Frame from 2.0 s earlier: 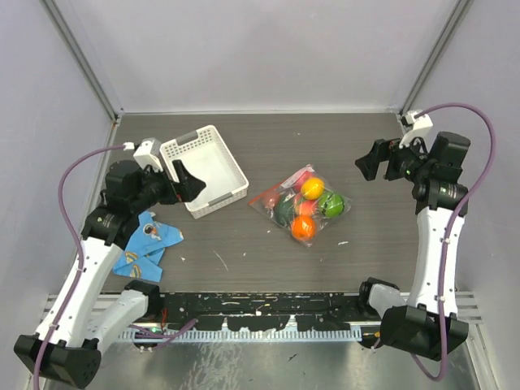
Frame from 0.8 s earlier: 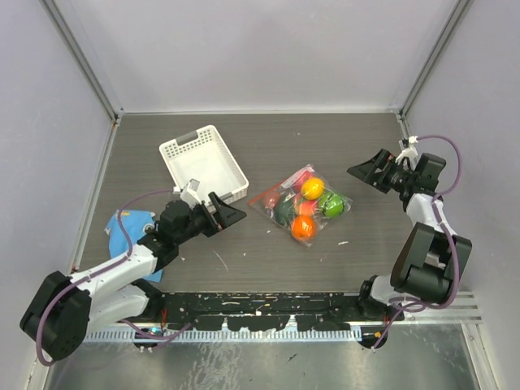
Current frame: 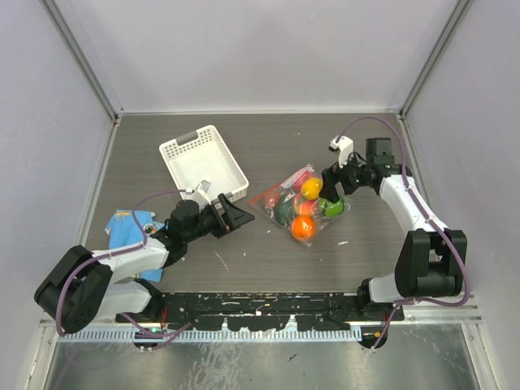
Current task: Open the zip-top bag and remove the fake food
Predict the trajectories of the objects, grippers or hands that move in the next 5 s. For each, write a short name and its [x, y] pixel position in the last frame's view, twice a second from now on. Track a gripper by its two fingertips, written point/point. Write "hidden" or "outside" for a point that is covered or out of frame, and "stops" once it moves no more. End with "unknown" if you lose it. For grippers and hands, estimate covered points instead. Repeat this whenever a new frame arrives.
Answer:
clear zip-top bag of fake fruit: [302, 205] [302, 205] [289, 214] [322, 201] [327, 203] stops
robot's left gripper: [240, 225]/[253, 216] [241, 225]/[252, 218] [233, 223]/[247, 219] [222, 223]/[237, 221] [232, 224]/[245, 219] [247, 228]/[258, 222] [264, 232]/[277, 226] [275, 232]/[287, 225] [281, 224]/[293, 216] [290, 211]/[298, 204] [299, 204]/[300, 204]
robot's right gripper: [320, 195]/[337, 180] [327, 193]/[328, 192] [309, 202]/[309, 202] [347, 174]/[358, 159] [312, 203]/[318, 178] [310, 207]/[316, 184] [311, 206]/[319, 185] stops

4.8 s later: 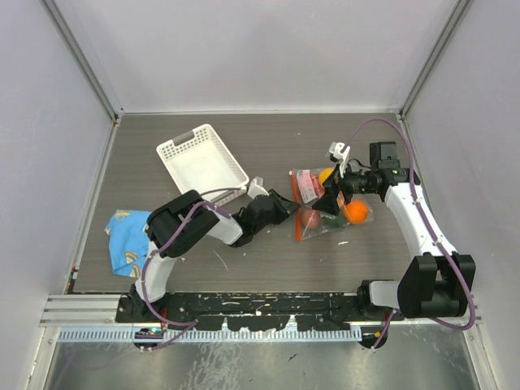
robot's left gripper: [296, 207]/[299, 204] [300, 204]/[301, 203] [286, 214]/[291, 212] [247, 213]/[265, 215] [226, 206]/[253, 213] [234, 204]/[259, 218] [255, 203]/[273, 225] [267, 189]/[281, 210] [277, 189]/[287, 207] [279, 195]/[288, 211] [279, 196]/[288, 212]
robot's right gripper: [313, 206]/[322, 185] [313, 207]/[322, 186] [311, 239]/[309, 210] [301, 243]/[295, 215] [303, 236]/[299, 213] [302, 220]/[302, 217] [301, 214]/[301, 214] [303, 206]/[303, 206] stops

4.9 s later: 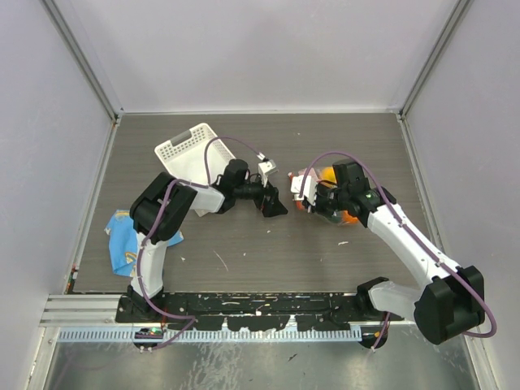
clear zip-top bag of fake fruit: [328, 196] [328, 196] [328, 196] [328, 196] [328, 196] [328, 196] [328, 196] [328, 196] [328, 197] [326, 203] [313, 217]
robot's left gripper: [279, 195]/[288, 212] [280, 194]/[290, 209] [283, 193]/[292, 208] [285, 193]/[294, 208] [288, 192]/[297, 207] [285, 196]/[293, 211] [284, 195]/[292, 210] [287, 196]/[294, 210] [271, 205]/[281, 220] [251, 200]/[265, 218] [250, 189]/[263, 212]
robot's right gripper: [305, 206]/[305, 206] [305, 206]/[305, 206] [305, 206]/[305, 206] [305, 206]/[305, 206] [305, 206]/[305, 206] [305, 206]/[305, 206] [305, 206]/[305, 206] [305, 207]/[305, 207] [306, 205]/[306, 205] [301, 192]/[301, 192] [296, 197]/[296, 197]

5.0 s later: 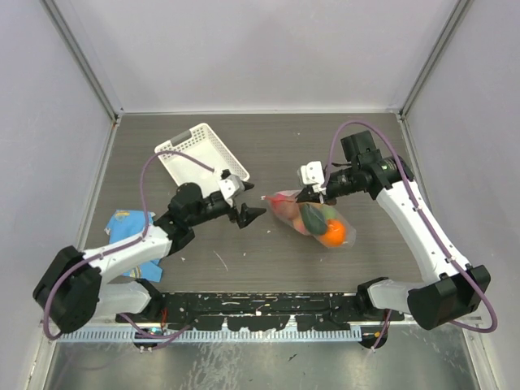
robot's left gripper: [255, 187]/[266, 209] [281, 195]/[285, 215] [286, 207]/[287, 207] [291, 212]/[291, 212] [292, 216]/[292, 216] [278, 212]/[286, 227] [252, 214]/[266, 240] [250, 217]/[266, 241] [257, 215]/[272, 238] [263, 215]/[274, 232] [268, 214]/[277, 228]
robot's right gripper: [296, 199]/[296, 199] [298, 201]/[298, 201] [302, 201]/[302, 201] [310, 217]/[310, 190] [309, 207]/[309, 203] [309, 205]/[309, 205] [309, 214]/[309, 214] stops

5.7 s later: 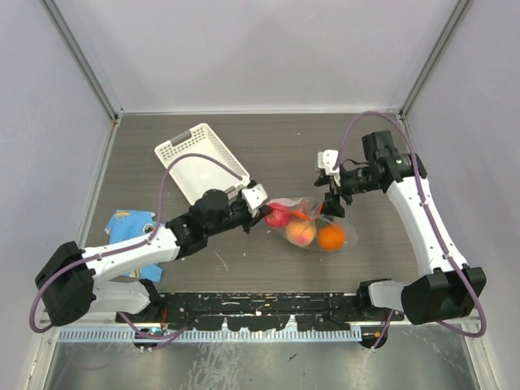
clear zip-top bag of fake fruit: [310, 224] [305, 227] [298, 225] [291, 216] [293, 222] [294, 224] stops
robot's left gripper: [272, 210]/[272, 211] [273, 206]/[274, 207] [274, 201]/[274, 202] [278, 202]/[278, 203] [280, 203]/[281, 204] [281, 203]/[282, 204] [270, 197]/[279, 214] [249, 211]/[264, 236] [260, 208]/[270, 222] [262, 205]/[269, 215] [261, 207]/[268, 215]
robot's right gripper: [314, 211]/[314, 185] [324, 208]/[325, 177] [327, 196]/[331, 163] [315, 213]/[311, 180] [304, 196]/[299, 179] [299, 201]/[297, 198] [299, 202]/[299, 202] stops

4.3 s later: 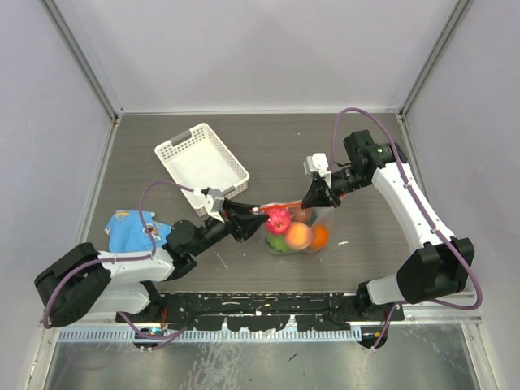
clear zip-top bag of fake fruit: [297, 226] [297, 226] [297, 226] [297, 226] [298, 227] [297, 228] [297, 228] [297, 228] [296, 229] [288, 228] [282, 218]
robot's left gripper: [263, 207]/[268, 215] [261, 206]/[268, 214] [262, 208]/[269, 216] [264, 212]/[265, 213] [267, 213]/[268, 214] [268, 214]/[268, 215] [268, 215]/[268, 215] [268, 215]/[268, 216] [265, 215]/[266, 216] [258, 209]/[258, 210] [254, 196]/[255, 197]
robot's right gripper: [301, 205]/[301, 205] [301, 205]/[301, 205] [301, 205]/[301, 205] [301, 205]/[301, 205] [281, 224]/[273, 202] [263, 216]/[258, 201] [260, 215]/[257, 205] [259, 212]/[259, 211] [263, 211]/[262, 209] [275, 203]/[275, 202] [296, 193]/[296, 192]

